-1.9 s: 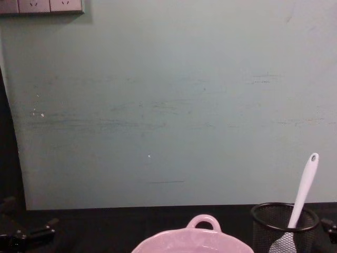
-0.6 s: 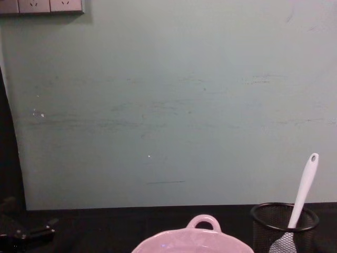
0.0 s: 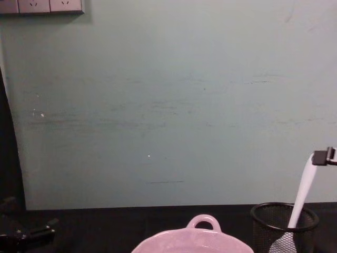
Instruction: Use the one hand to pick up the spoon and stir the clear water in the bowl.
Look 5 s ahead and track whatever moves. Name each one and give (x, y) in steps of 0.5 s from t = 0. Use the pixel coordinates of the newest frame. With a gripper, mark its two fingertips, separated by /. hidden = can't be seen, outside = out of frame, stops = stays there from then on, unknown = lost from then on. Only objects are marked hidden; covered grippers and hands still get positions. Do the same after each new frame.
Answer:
white spatula spoon: (296, 215) (296, 215) (296, 215) (296, 215) (294, 213) (297, 190) (281, 171) (235, 165) (203, 167) (195, 182) (186, 196)
robot's right gripper: (314, 158)/outside (290, 165)/(317, 185) (286, 163)/(313, 181) (289, 165)/(311, 179) (296, 169)/(306, 176) (303, 162)/(307, 164) (303, 87)/(307, 87) (232, 69)/(236, 69) (200, 138)/(204, 136) (181, 181)/(185, 178) (163, 168)/(168, 166)

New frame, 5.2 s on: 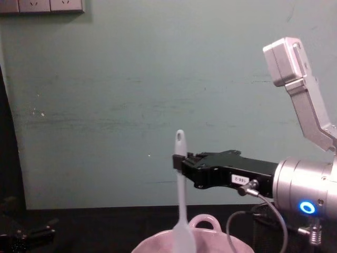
white spatula spoon: (183, 202) (173, 208) (164, 214) (171, 207) (203, 201) (196, 217) (185, 224) (186, 222) (187, 220) (173, 215) (196, 203)
robot's right gripper: (178, 159)/(183, 157) (204, 159)/(208, 157) (173, 179)/(178, 177) (164, 160)/(169, 158) (203, 156)/(208, 154) (199, 164)/(203, 162) (171, 166)/(176, 164) (197, 157)/(201, 155) (207, 163)/(211, 161) (166, 169)/(171, 166) (196, 155)/(201, 153)

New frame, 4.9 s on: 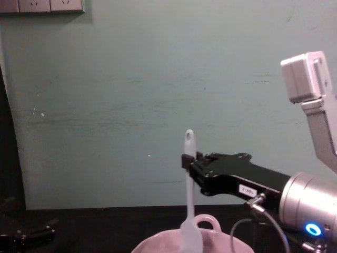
white spatula spoon: (191, 201) (218, 210) (181, 230) (193, 207) (227, 207) (214, 207) (202, 208) (210, 211) (224, 216) (213, 224) (181, 217)
robot's right gripper: (187, 158)/(192, 156) (215, 165)/(219, 163) (178, 178)/(183, 176) (191, 165)/(196, 163) (225, 162)/(229, 160) (189, 186)/(194, 184) (182, 169)/(187, 168) (214, 162)/(219, 160) (241, 170)/(246, 167) (215, 174)/(219, 172) (183, 172)/(187, 170)

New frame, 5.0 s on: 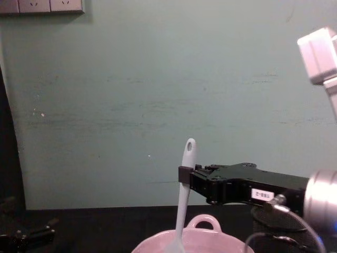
white spatula spoon: (181, 217) (206, 205) (208, 217) (182, 226) (200, 201) (218, 177) (259, 158) (297, 152) (296, 190) (298, 205) (297, 212)
robot's right gripper: (183, 172)/(187, 170) (206, 165)/(211, 163) (210, 176)/(215, 174) (177, 178)/(182, 175) (203, 166)/(208, 164) (223, 138)/(228, 137) (285, 80)/(289, 81) (314, 106)/(318, 108) (308, 144)/(311, 146) (309, 160)/(312, 162) (306, 169)/(310, 171)

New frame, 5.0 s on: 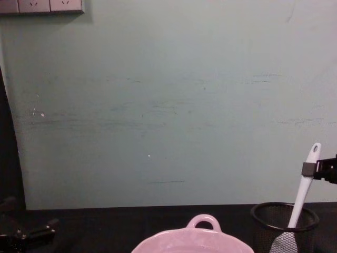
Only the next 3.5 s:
robot's right gripper: (306, 169)/(310, 171) (306, 171)/(311, 173) (298, 167)/(314, 176) (293, 174)/(322, 176) (322, 174)/outside outside outside outside

